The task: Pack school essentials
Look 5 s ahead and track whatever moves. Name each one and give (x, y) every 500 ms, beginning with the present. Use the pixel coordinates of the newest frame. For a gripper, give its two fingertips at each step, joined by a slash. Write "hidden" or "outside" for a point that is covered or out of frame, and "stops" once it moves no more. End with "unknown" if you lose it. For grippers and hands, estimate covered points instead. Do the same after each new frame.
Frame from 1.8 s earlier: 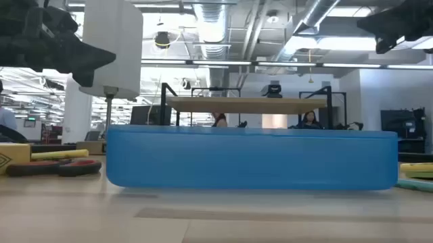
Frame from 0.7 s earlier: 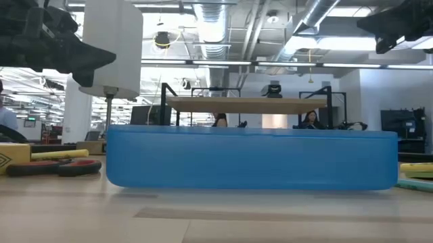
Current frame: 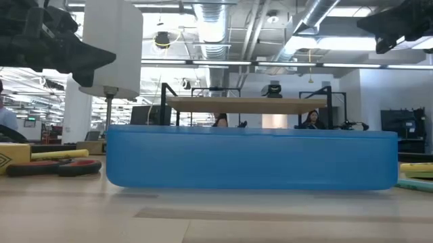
yellow highlighter: (421, 167) (421, 167) (421, 167) (421, 167) (421, 167) (421, 167) (421, 167) (421, 167) (421, 167) (421, 167) (420, 156)
robot's left gripper: (114, 59)/(114, 59) (114, 59)/(114, 59) (114, 59)/(114, 59) (114, 58)/(114, 58) (114, 52)/(114, 52) (113, 38)/(113, 38) (113, 40)/(113, 40) (112, 45)/(112, 45) stops
robot's right gripper: (359, 22)/(357, 24) (359, 22)/(357, 24) (359, 22)/(357, 24) (358, 11)/(357, 12) outside (330, 1)/(329, 4) (345, 65)/(345, 68) (419, 107)/(421, 114) outside outside outside

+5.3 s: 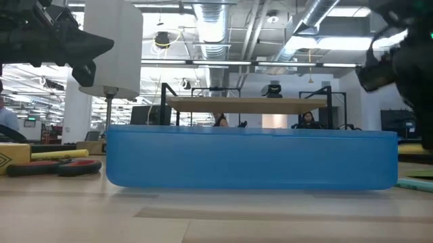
yellow highlighter: (419, 148) (352, 81) (265, 107) (260, 170) stops
red and black scissors: (55, 167) (55, 167) (55, 167) (55, 167) (55, 167) (55, 167) (55, 167) (55, 167) (55, 167) (61, 168) (68, 167)
robot's left gripper: (112, 45)/(112, 45) (112, 46)/(112, 46) (112, 53)/(112, 53) (112, 53)/(112, 53) (106, 48)/(106, 48) (107, 54)/(105, 52) (110, 68)/(104, 62) (107, 92)/(101, 87) (85, 133)/(69, 131) (75, 164)/(59, 166) (65, 167)/(63, 167)
robot's right gripper: (432, 149)/(432, 149) (313, 76)/(313, 76) (235, 104)/(234, 105) (245, 106)/(241, 115) (251, 92)/(248, 101) (243, 42)/(241, 60) (229, 37)/(229, 52) stops

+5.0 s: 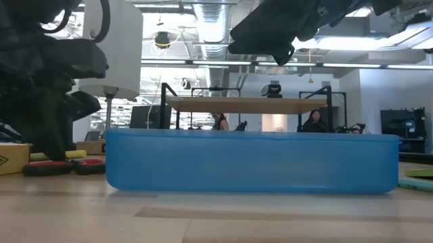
yellow highlighter: (52, 156) (49, 126) (139, 77) (194, 99) (229, 146) (238, 171) stops
robot's left gripper: (65, 167)/(63, 167) (96, 119)/(96, 119) (182, 70)/(182, 70) (255, 95)/(255, 95) (259, 93)/(258, 85) (221, 66)/(216, 60) outside (149, 6)/outside (145, 17)/(136, 9) (134, 18)/(126, 9) (134, 18)/(125, 9)
robot's right gripper: (230, 36)/(229, 50) (231, 33)/(231, 49) outside/(263, 4) outside/(274, 6) outside/(275, 8) (277, 2)/(276, 17) (273, 13)/(274, 26) (279, 40)/(282, 51) (321, 90)/(324, 97) (399, 139)/(393, 140) outside

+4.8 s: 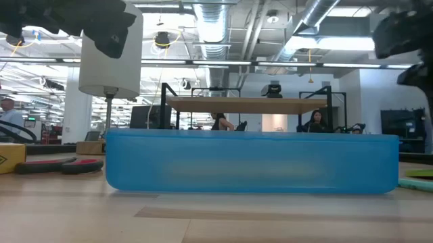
green sticky note pad: (422, 174) (422, 174) (424, 174) (425, 172) (423, 158) (401, 115) (332, 86) (282, 114) (287, 141) (293, 167) (294, 173)
robot's right gripper: outside outside outside outside outside outside (321, 48)/(321, 48) (303, 103)/(303, 103) (307, 91)/(303, 92) (331, 85)/(314, 90) (361, 139)/(368, 142)

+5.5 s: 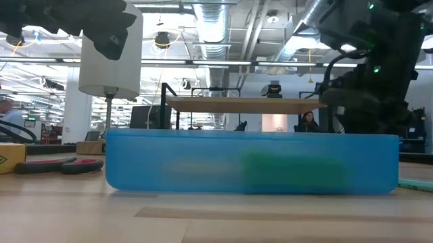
orange pencil: hidden (399, 170) (400, 170) (401, 149) (349, 103) (273, 108) (249, 130) hidden hidden hidden hidden
robot's right gripper: (349, 170)/(362, 171) (363, 175)/(372, 174) (375, 171)/(375, 171) (377, 147)/(377, 147) (310, 91)/(310, 91) (229, 93)/(229, 93) (223, 128)/(223, 128) (216, 113)/(215, 116) (281, 138)/(274, 136) (276, 112)/(271, 114) (301, 141)/(294, 142)

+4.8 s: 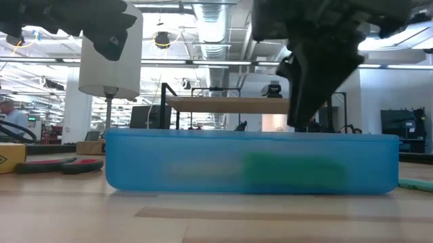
robot's right gripper: (297, 125)/(290, 127) (295, 143)/(290, 143) (274, 107)/(272, 109) (281, 81)/(280, 84) (293, 69)/(291, 74) (278, 33)/(275, 41) (273, 38)/(271, 45) (274, 46)/(272, 52) (326, 61)/(322, 67) outside outside

